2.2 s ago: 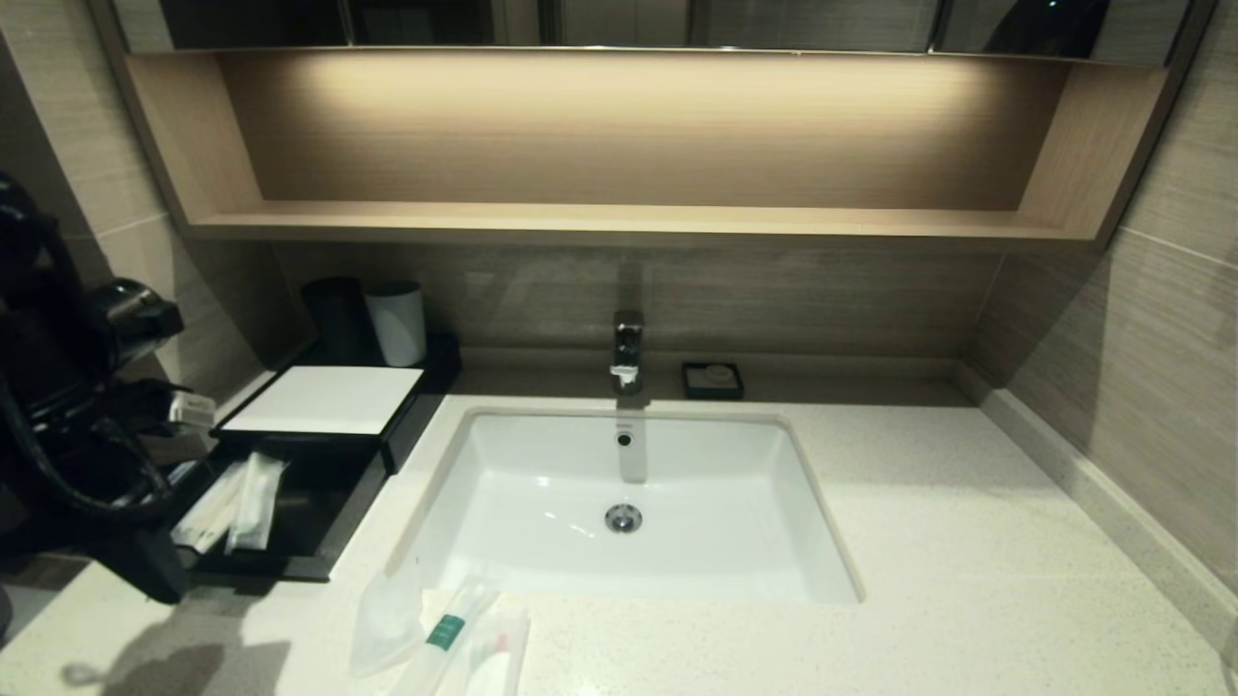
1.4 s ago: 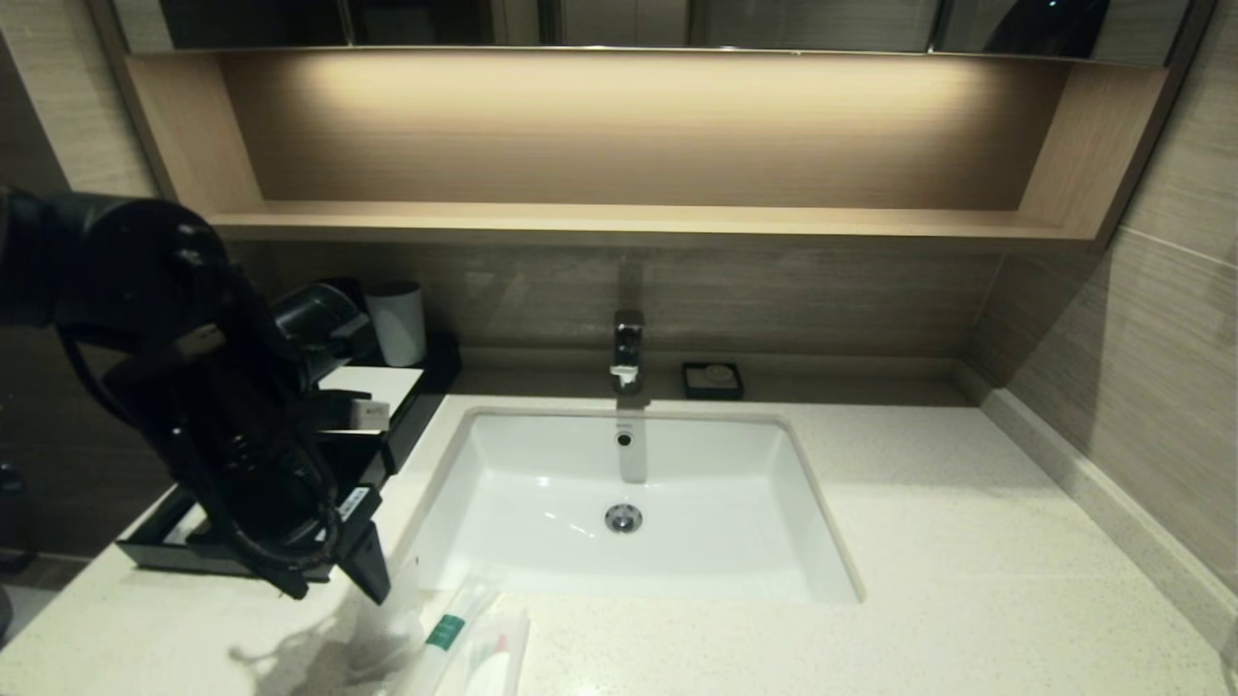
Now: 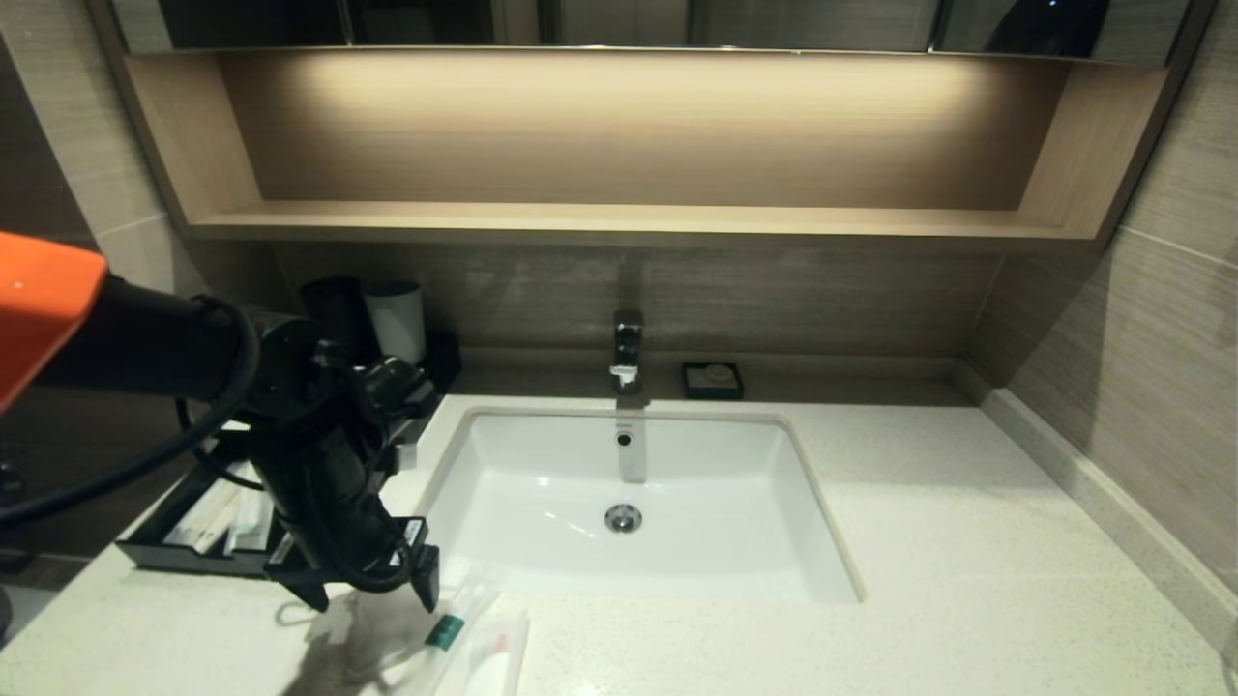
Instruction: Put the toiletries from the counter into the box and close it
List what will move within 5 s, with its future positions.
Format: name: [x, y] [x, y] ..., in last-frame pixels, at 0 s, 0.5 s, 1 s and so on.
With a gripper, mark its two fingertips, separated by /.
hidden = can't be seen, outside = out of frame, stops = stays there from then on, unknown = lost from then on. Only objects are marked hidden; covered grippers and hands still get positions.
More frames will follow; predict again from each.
small translucent white packet: [387, 623] [386, 621] [377, 599] [301, 569] [226, 539] [155, 511] [156, 517] [169, 520] [180, 520] stops
robot's left gripper: [320, 604]/[426, 610] [358, 616]/[393, 618] [370, 584]/[373, 584] [269, 513]/[272, 513] [185, 500]/[188, 499] [141, 502]/[144, 501] [147, 514]/[151, 513] [159, 521]/[162, 520] [149, 528]/[186, 522] [117, 526]/[208, 512] [98, 529]/[208, 512]

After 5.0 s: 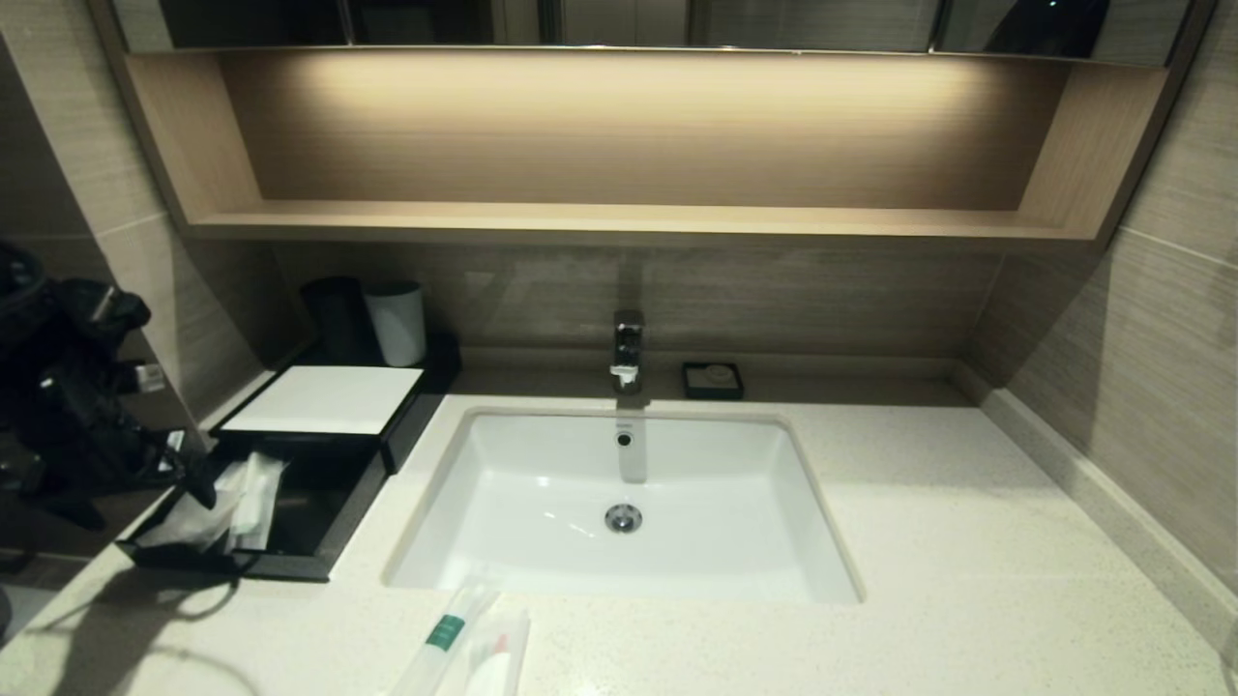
robot's left gripper: [98, 529]/[208, 512] [144, 541]/[151, 540] [146, 555]/[149, 554] [154, 530]/[157, 529] [159, 511]/[162, 511] [234, 567]/[237, 567] outside outside outside outside outside

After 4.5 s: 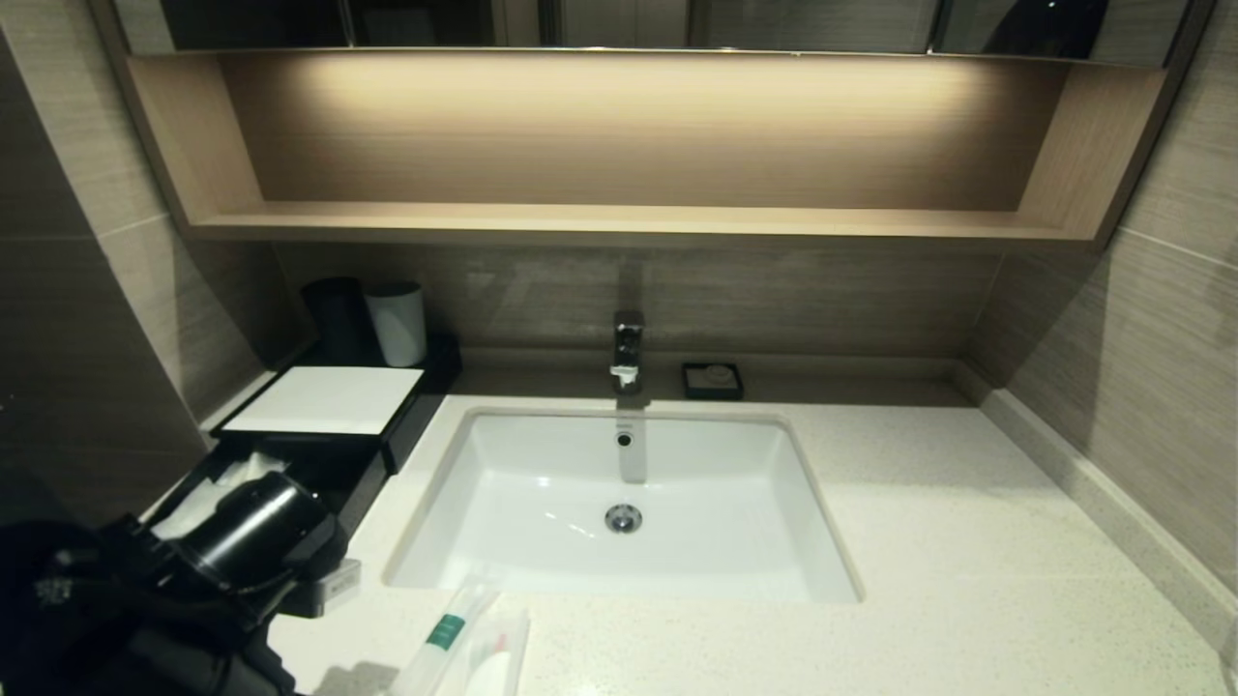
toothbrush packet with green label: [433, 652] [433, 652] [433, 652] [433, 647] [433, 641] [436, 623] [462, 601] stops
robot's left gripper: outside outside outside outside outside [330, 614]/[333, 614] [316, 592]/[319, 593] [279, 668]/[282, 669] [302, 599]/[305, 599] [370, 488]/[379, 489] [353, 526]/[410, 537]

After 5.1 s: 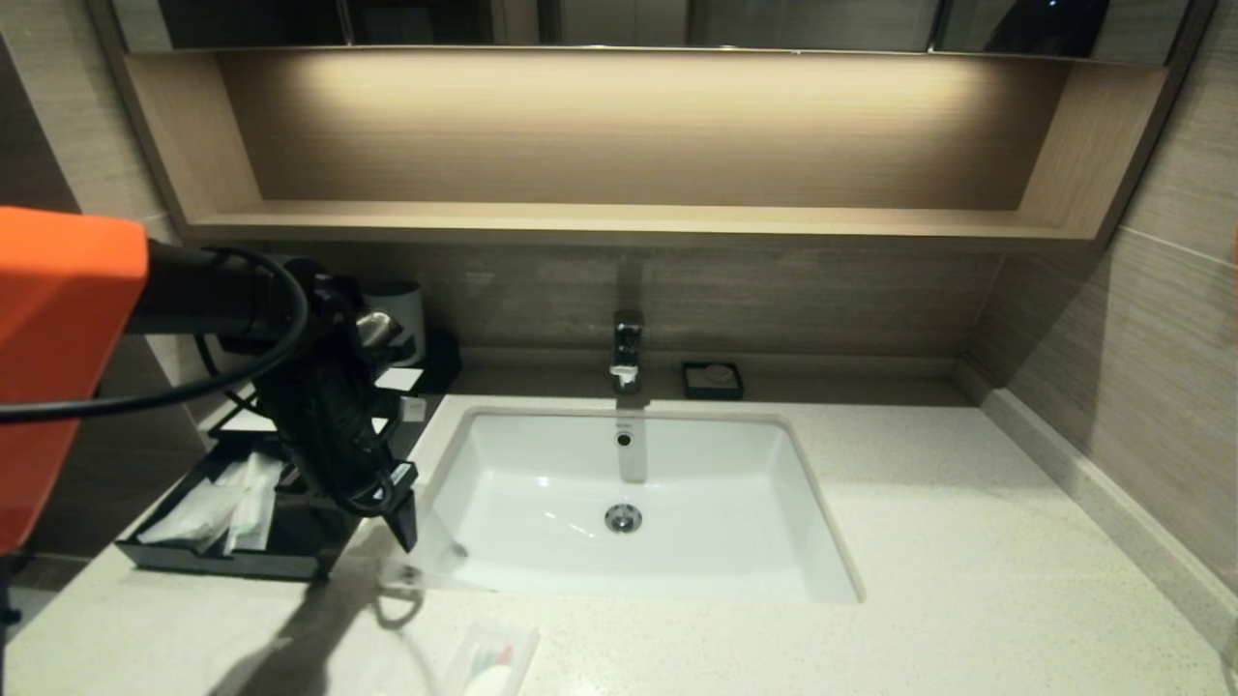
toothbrush packet with green label: [468, 595] [468, 595] [468, 595] [468, 595] [468, 595] [468, 595] [468, 595] [468, 595] [468, 595] [467, 581] [465, 561]
robot's left gripper: [340, 538]/[405, 552] [316, 574]/[400, 591] [328, 569]/[415, 584] [332, 574]/[419, 589] [336, 575]/[424, 591] [339, 573]/[426, 588] [341, 568]/[429, 581] [351, 560]/[438, 573] [358, 563]/[434, 574] [394, 570]/[397, 571] [405, 549]/[408, 550]

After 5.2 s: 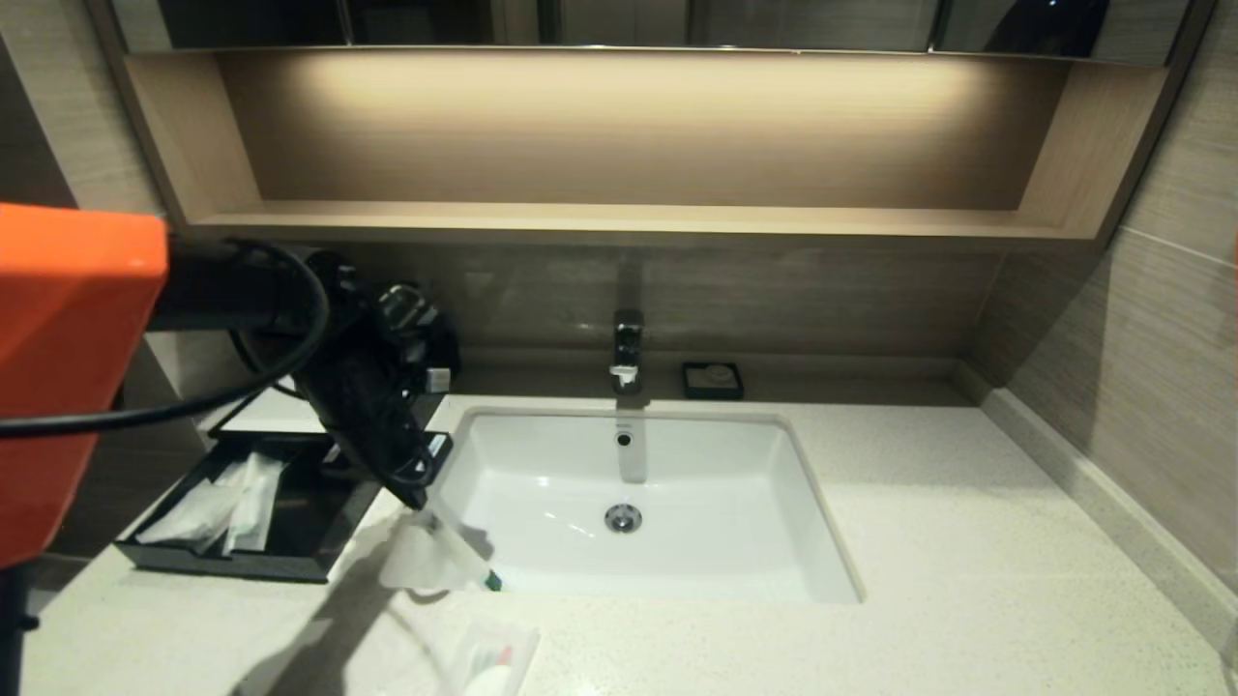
toothbrush packet with green label: [464, 553] [407, 491] [369, 434] [325, 392] [291, 428] [268, 450] [245, 471] [230, 485] stops
robot's left gripper: [412, 509]/[415, 510] [375, 425]/[377, 425] [319, 350]/[322, 350] [271, 267]/[274, 268] [196, 255]/[200, 256] [160, 291]/[163, 292] [100, 427]/[103, 427] [145, 605]/[148, 607] [301, 655]/[303, 657] [364, 628]/[379, 634] [352, 644]/[422, 672]

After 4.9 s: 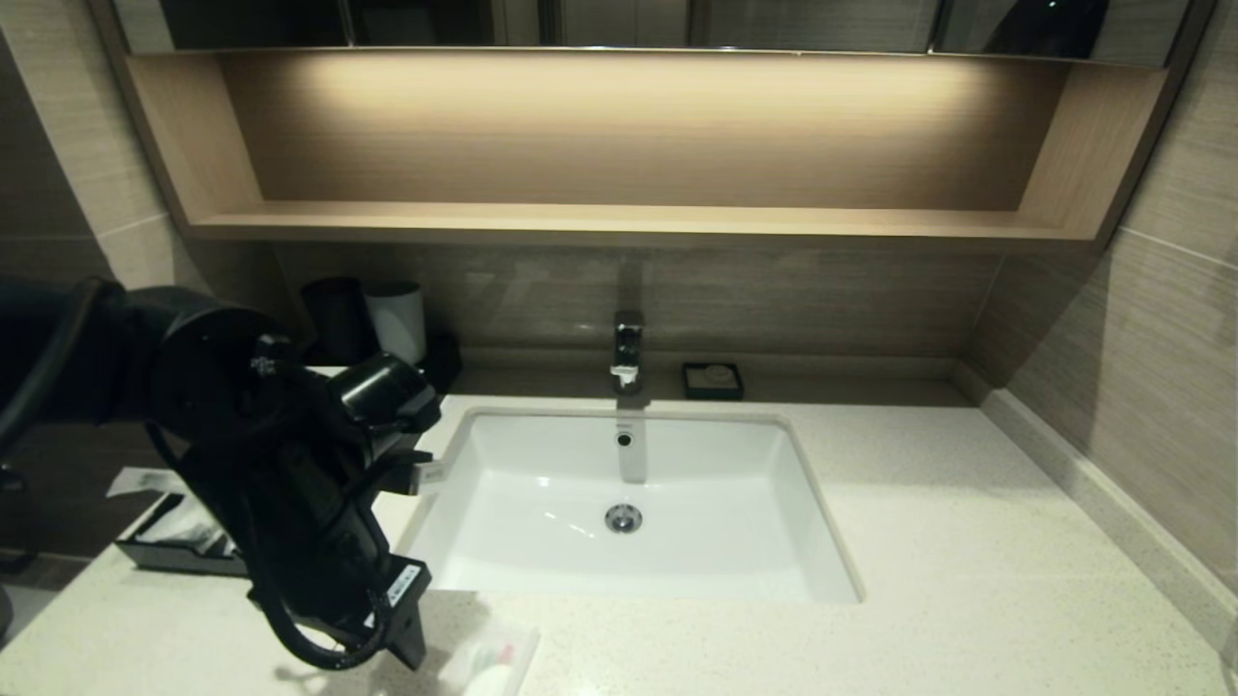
robot's left gripper: [352, 641]/[412, 664] [356, 615]/[444, 648] [392, 595]/[478, 643] [414, 650]/outside [438, 663]/outside [450, 628]/[557, 654] [433, 621]/[539, 642] [414, 630]/[527, 654] [428, 633]/[537, 655] [423, 641]/[534, 664] [457, 646]/[525, 657]

